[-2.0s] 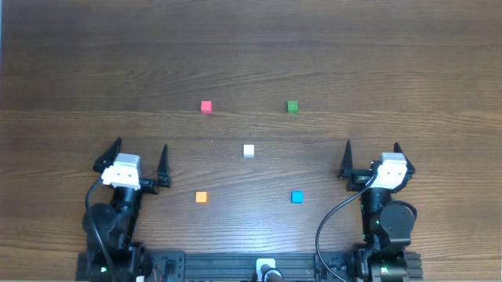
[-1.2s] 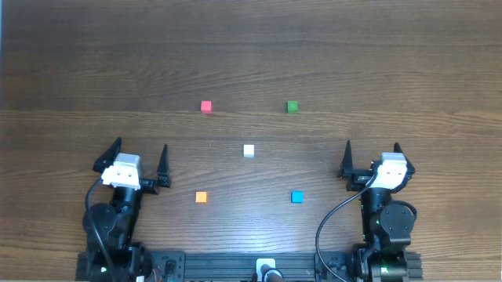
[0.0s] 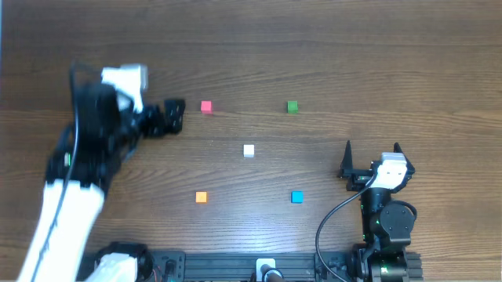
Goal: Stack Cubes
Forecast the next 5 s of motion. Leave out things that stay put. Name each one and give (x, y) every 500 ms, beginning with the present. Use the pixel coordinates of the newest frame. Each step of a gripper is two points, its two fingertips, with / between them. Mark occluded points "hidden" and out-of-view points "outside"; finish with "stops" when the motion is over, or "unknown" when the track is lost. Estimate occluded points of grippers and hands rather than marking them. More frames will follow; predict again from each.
left gripper: (141, 99)/(183, 101) (177, 88)/(217, 88) (189, 103)/(222, 103) (198, 106)/(214, 106) (204, 107)/(217, 107) (211, 111)/(223, 111) (223, 123)/(235, 123) (235, 136)/(247, 136) (243, 146)/(257, 146) (239, 146)/(262, 146) (235, 146)/(267, 146)

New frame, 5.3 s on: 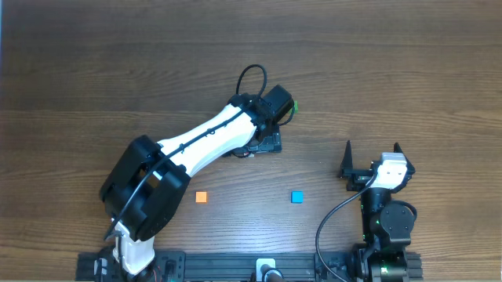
orange cube: (202, 197) (202, 197) hidden hidden hidden hidden hidden hidden hidden hidden (250, 142)
left gripper: (232, 146)/(270, 146) (220, 144)/(264, 144) (192, 193)/(231, 193) (187, 197)/(221, 197) (190, 197)/(216, 197) (193, 197)/(212, 197) (196, 197)/(208, 197) (196, 197)/(208, 197) (196, 198)/(208, 198) (218, 166)/(230, 166) (240, 143)/(252, 143)

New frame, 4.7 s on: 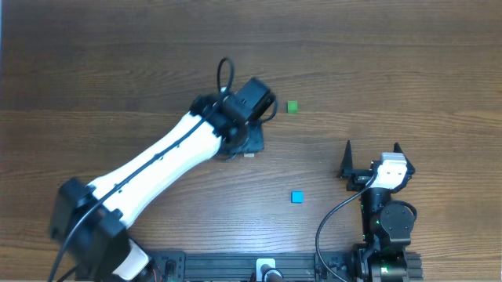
left gripper: (233, 145)/(246, 145) (244, 141)/(256, 141) (244, 142)/(256, 142) (244, 142)/(256, 142) (243, 142)/(258, 142) (241, 143)/(260, 143) (222, 124)/(262, 126) (196, 76)/(244, 82) (80, 83)/(135, 85) (112, 121)/(161, 128) (120, 133)/(165, 139)

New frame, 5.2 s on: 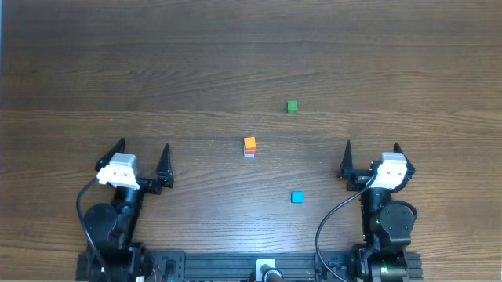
right gripper: (348, 140)/(396, 143) (348, 140)/(396, 143) (349, 139)/(401, 136) (350, 138)/(410, 125) (338, 76)/(396, 63) (280, 81)/(328, 78) (265, 94)/(309, 94) (272, 103)/(312, 103) (272, 105)/(313, 105) (273, 105)/(309, 105) (279, 106)/(304, 106)

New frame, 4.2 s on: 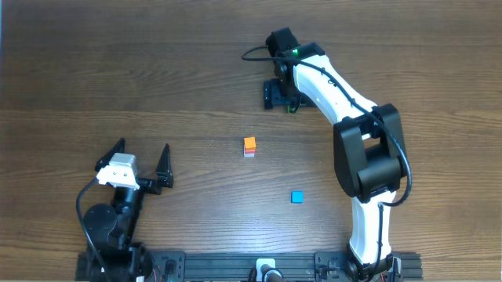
right gripper: (270, 104)/(311, 104) (276, 105)/(307, 105) (282, 106)/(302, 106) (286, 107)/(299, 107) (287, 109)/(300, 109) (256, 134)/(270, 134) (242, 141)/(255, 141) stops

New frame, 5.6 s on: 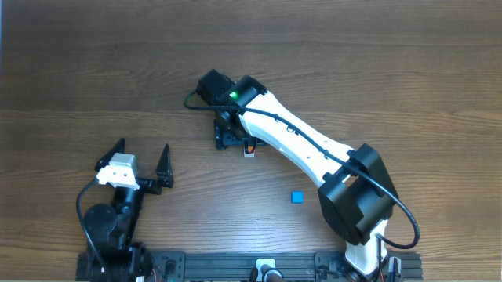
right gripper: (227, 141)/(268, 141) (233, 171)/(276, 169) (263, 198)/(304, 197) (275, 199)/(312, 198) (284, 198)/(308, 198) (290, 198)/(304, 198) (277, 180)/(289, 180) (260, 157)/(272, 157) (245, 138)/(257, 138) stops

